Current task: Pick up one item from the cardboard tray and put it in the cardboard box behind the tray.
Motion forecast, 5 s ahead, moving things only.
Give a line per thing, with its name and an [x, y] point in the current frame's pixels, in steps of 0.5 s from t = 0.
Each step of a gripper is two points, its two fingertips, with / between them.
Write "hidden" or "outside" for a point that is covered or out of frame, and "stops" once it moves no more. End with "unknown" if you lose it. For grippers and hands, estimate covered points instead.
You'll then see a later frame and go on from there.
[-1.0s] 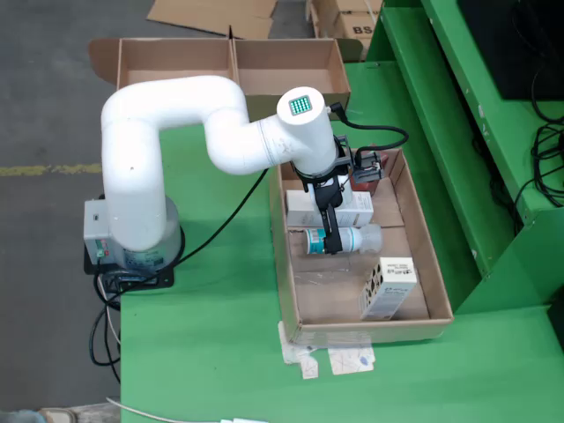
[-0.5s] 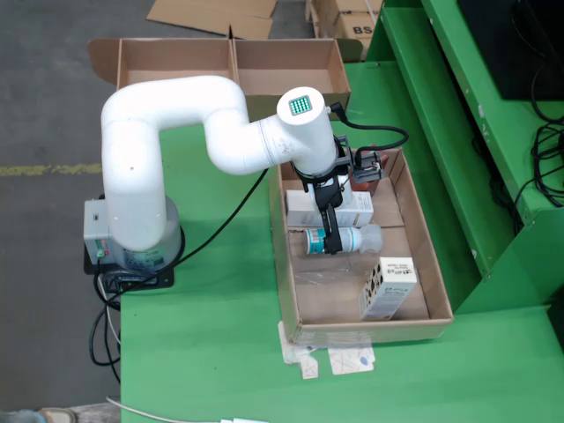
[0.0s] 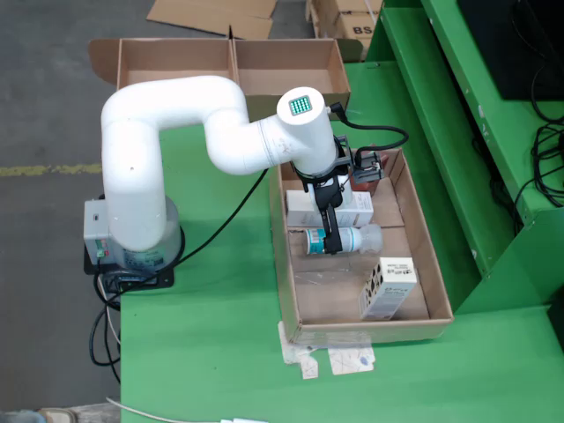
black two-finger gripper: [333, 252]/[330, 213] [333, 252]/[330, 213] [334, 253]/[330, 214] [334, 253]/[331, 214] [335, 254]/[331, 215] [341, 261]/[337, 222] [347, 269]/[343, 229] [348, 276]/[346, 236] [349, 284]/[347, 242] [352, 291]/[350, 249] [353, 300]/[352, 257]

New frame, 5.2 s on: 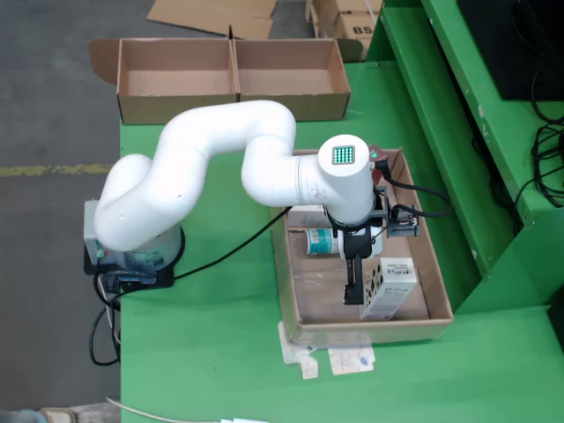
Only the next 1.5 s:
black two-finger gripper: [353, 303]/[352, 260] [352, 315]/[353, 272] [362, 314]/[362, 271] [373, 313]/[371, 270]

